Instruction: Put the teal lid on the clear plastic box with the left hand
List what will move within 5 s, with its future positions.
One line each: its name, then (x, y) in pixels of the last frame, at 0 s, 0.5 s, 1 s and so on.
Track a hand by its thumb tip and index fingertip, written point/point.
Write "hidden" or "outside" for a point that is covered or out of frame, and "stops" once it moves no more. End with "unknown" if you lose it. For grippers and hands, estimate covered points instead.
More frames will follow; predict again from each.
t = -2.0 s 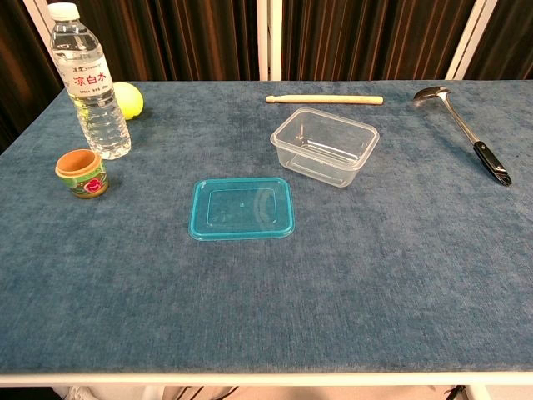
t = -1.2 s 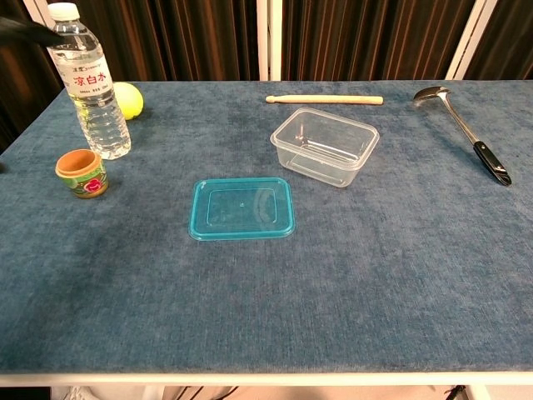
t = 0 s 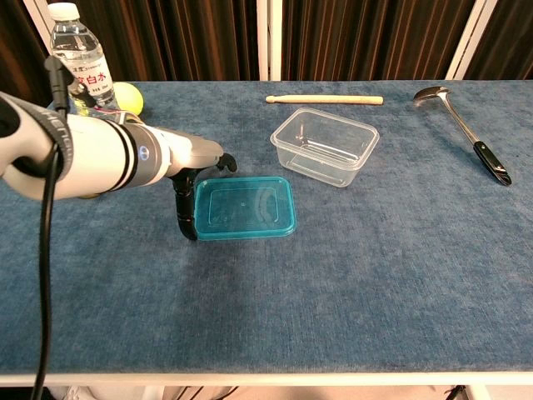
teal plastic lid: (244, 208) (259, 214) (271, 227) (268, 219) (270, 177) (303, 141) (321, 131) (329, 127) (330, 129) (327, 131) (322, 133)
white five-fingered robot hand: (193, 238)/(233, 170) (211, 249)/(252, 180) (242, 264)/(289, 191) (241, 255)/(289, 184) (233, 210)/(297, 141) (262, 165)/(335, 111) (285, 151)/(350, 106) (295, 146)/(356, 105) (298, 150)/(354, 106) (298, 154)/(349, 108) (295, 158)/(344, 111)

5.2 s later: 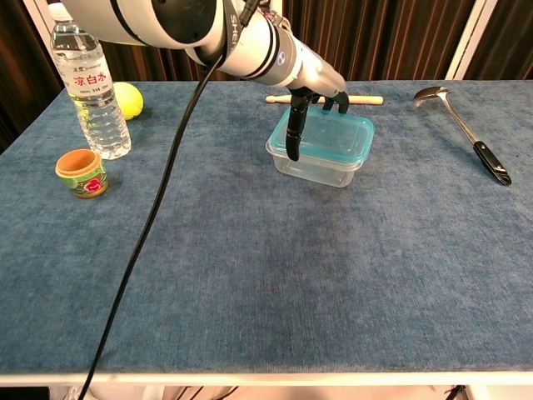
teal plastic lid: (321, 134) (320, 137) (320, 138) (320, 138) (320, 140) (324, 144) stops
white five-fingered robot hand: (295, 159)/(342, 112) (296, 165)/(341, 115) (296, 164)/(336, 113) (284, 168)/(318, 119) (276, 174)/(309, 125) (268, 191)/(309, 135) (261, 210)/(306, 151) (272, 216)/(320, 156) (308, 215)/(358, 156) (309, 219)/(358, 161) (259, 164)/(306, 92)

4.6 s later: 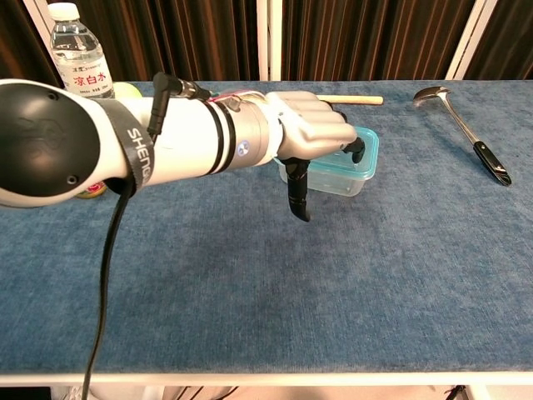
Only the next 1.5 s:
white five-fingered robot hand: (307, 220)/(356, 162) (247, 150)/(294, 75) outside outside

